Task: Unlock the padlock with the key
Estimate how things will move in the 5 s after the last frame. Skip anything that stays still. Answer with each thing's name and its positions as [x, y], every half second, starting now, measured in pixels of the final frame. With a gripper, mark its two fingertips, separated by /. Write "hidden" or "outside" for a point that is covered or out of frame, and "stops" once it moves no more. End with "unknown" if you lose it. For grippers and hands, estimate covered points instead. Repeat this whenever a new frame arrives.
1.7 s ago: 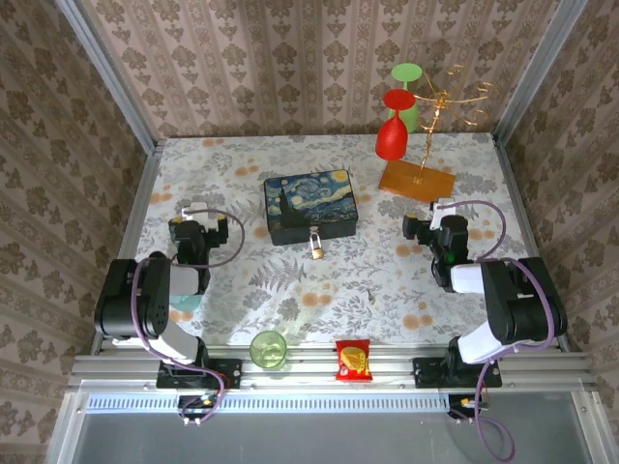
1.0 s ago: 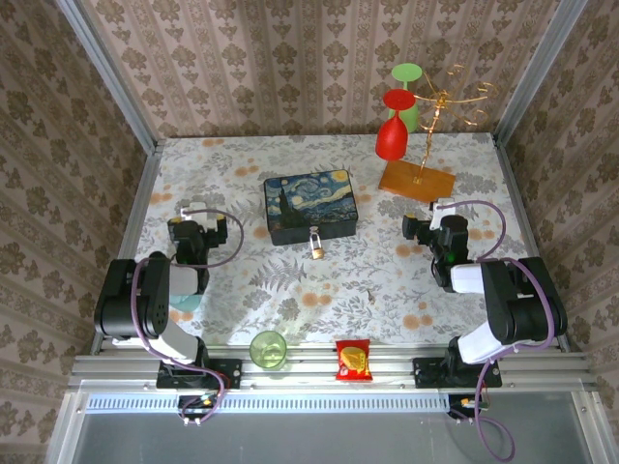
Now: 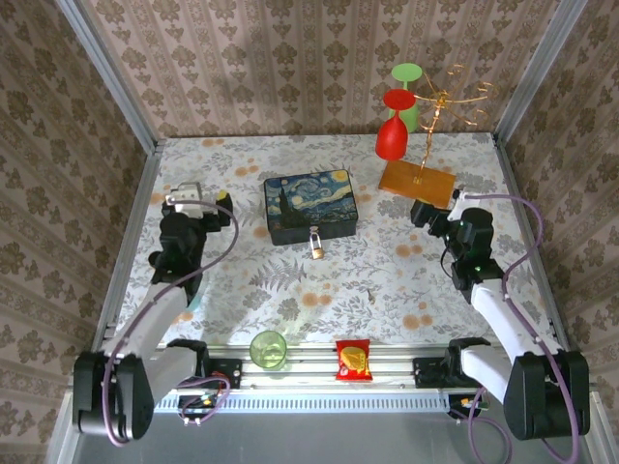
small silver key: [370, 296] hidden hidden hidden hidden hidden hidden [359, 277] [354, 279] [352, 279] [351, 274]
robot's left gripper: [184, 195]/[221, 192] [253, 225]/[281, 224] [299, 255]/[327, 259] [310, 258]/[337, 261] [310, 258]/[336, 261] [308, 262]/[334, 264] [306, 264]/[332, 266] [321, 262]/[343, 262] [342, 260]/[354, 261] [354, 260]/[354, 260] [355, 257]/[356, 257]
robot's right gripper: [421, 200]/[453, 205] [376, 260]/[401, 262] [369, 288]/[382, 286] [363, 297]/[374, 294] [366, 301]/[377, 298] [366, 301]/[372, 299] [369, 298]/[369, 297] [363, 284]/[363, 284] [352, 284]/[353, 284] [353, 283]/[354, 283] [346, 280]/[365, 271]

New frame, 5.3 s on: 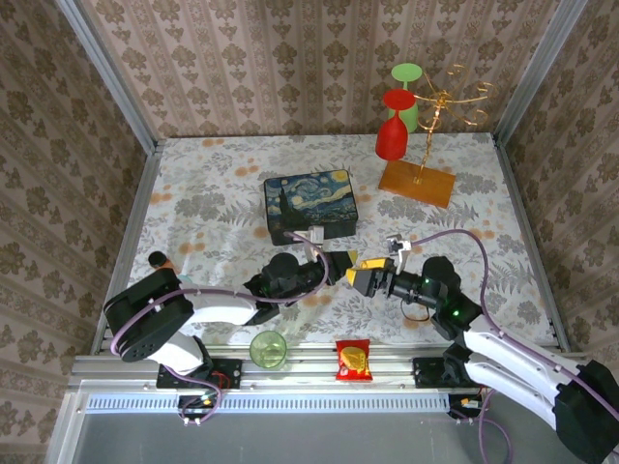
small silver key: [349, 268] [350, 264] [351, 265] [351, 265] [353, 266] [355, 267] [356, 265] [355, 262] stops
robot's right gripper: [348, 271]/[360, 264] [351, 268]/[353, 265] [353, 269]/[354, 267] [352, 267]/[353, 266] [356, 267]/[356, 267] [359, 267]/[359, 266] [359, 268]/[362, 265] [357, 266]/[359, 263] [358, 264]/[359, 262] stops

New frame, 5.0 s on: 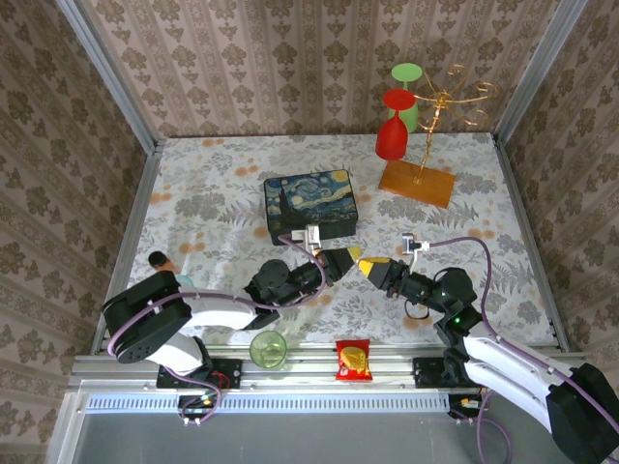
brass padlock: [316, 247] [316, 247] [316, 247] [316, 247] [316, 247] [317, 247] [319, 246] [320, 245] [320, 240] [320, 237] [321, 234]
small silver key: [359, 260] [358, 261] [354, 265] [355, 264] [355, 263] [352, 263] [343, 262] [334, 262] [334, 256] [335, 251] [333, 247]
robot's left gripper: [359, 249]/[359, 249] [355, 247]/[359, 248] [306, 230]/[329, 230] [299, 249]/[321, 247] [308, 245]/[321, 244] [316, 246]/[321, 246] [319, 246]/[322, 246] [322, 243]/[324, 242] [322, 239]/[324, 238] stops
robot's right gripper: [360, 263]/[360, 261] [360, 262]/[360, 262] [357, 266]/[357, 266] [355, 266]/[356, 266] [357, 261]/[358, 261] [358, 264]/[359, 264] [353, 267]/[354, 267] [336, 263]/[337, 263] [335, 257]/[336, 257] [338, 252]/[338, 252] [336, 248]/[336, 248]

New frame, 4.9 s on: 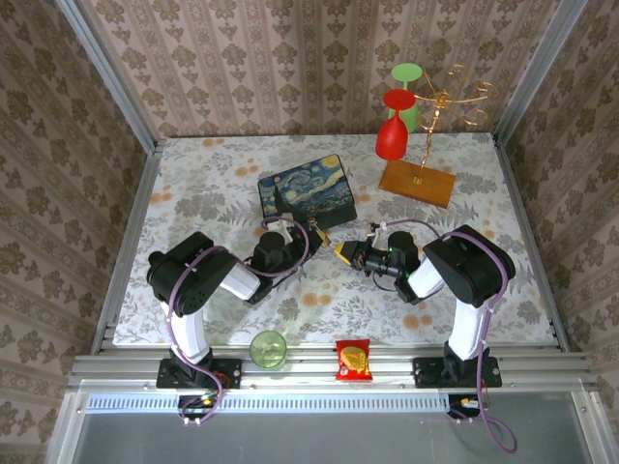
Starry Night tin box: [307, 196] [306, 193] [304, 191] [307, 196] [310, 200] [313, 203] [315, 204] stops
brass padlock: [321, 235] [320, 232] [320, 231] [321, 232] [321, 233] [322, 233] [324, 234] [326, 235] [325, 242] [324, 248] [322, 250]
small silver key: [333, 247] [332, 245] [329, 241] [331, 241] [333, 242] [336, 244] [340, 248] [343, 251] [346, 253] [349, 255] [344, 243]
robot's left gripper: [322, 235]/[324, 235] [322, 233]/[323, 232] [321, 231]/[322, 230] [321, 232]/[322, 231] [323, 233]/[323, 231] [323, 233]/[323, 232] [326, 234]/[327, 233] [328, 234]/[328, 233] [327, 239]/[328, 238] [326, 249]/[329, 247] [315, 244]/[327, 238]
robot's right gripper: [336, 248]/[336, 248] [335, 245]/[335, 246] [332, 242]/[332, 242] [335, 238]/[335, 238] [336, 237]/[336, 237] [338, 242]/[338, 242] [343, 242]/[343, 242] [347, 246]/[347, 247] [351, 252]/[351, 252] [352, 253]/[352, 253] [348, 248]/[348, 248]

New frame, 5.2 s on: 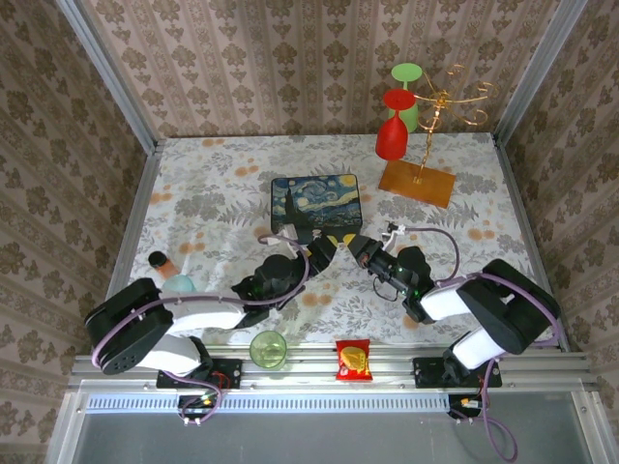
robot's left gripper: [323, 247]/[334, 239] [334, 248]/[340, 240] [330, 244]/[333, 240] [332, 240]/[332, 239] [324, 222]/[324, 222] [334, 226]/[334, 226] [334, 230]/[334, 230] [330, 227]/[331, 227] [332, 226]/[332, 226] [324, 232]/[335, 227] [292, 243]/[313, 239]
robot's right gripper: [345, 237]/[345, 237] [343, 237]/[343, 237] [342, 238]/[343, 238] [343, 240]/[343, 241] [340, 233]/[343, 235] [328, 242]/[328, 239] [334, 244]/[335, 242] [337, 240]/[337, 239] [337, 239]/[337, 239] [338, 238]/[338, 238] [354, 252]/[355, 252]

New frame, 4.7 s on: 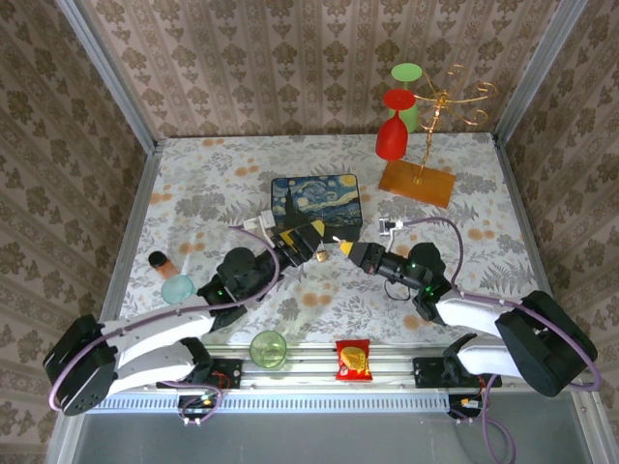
brass padlock: [321, 250] [321, 250] [321, 250] [321, 250] [321, 250] [321, 250] [324, 250] [324, 246] [323, 239] [324, 234] [325, 233]
small silver key: [338, 241] [356, 253] [365, 259] [366, 262] [366, 263] [366, 264] [353, 269] [342, 262] [339, 254] [339, 251] [339, 248]
robot's left gripper: [305, 228]/[321, 224] [298, 249]/[319, 246] [309, 254]/[327, 253] [315, 250]/[329, 249] [317, 250]/[326, 249] [322, 253]/[325, 253] [325, 252]/[327, 252] [325, 248]/[326, 248] [324, 242]/[325, 242] [326, 237]/[326, 237] [326, 237]/[327, 236]
robot's right gripper: [342, 245]/[342, 245] [361, 255]/[362, 255] [366, 263]/[366, 263] [366, 265]/[367, 265] [366, 265]/[367, 265] [366, 267]/[367, 267] [354, 275]/[354, 275] [344, 263]/[344, 263] [340, 255]/[340, 256] [341, 253]/[341, 253] [341, 249]/[341, 249]

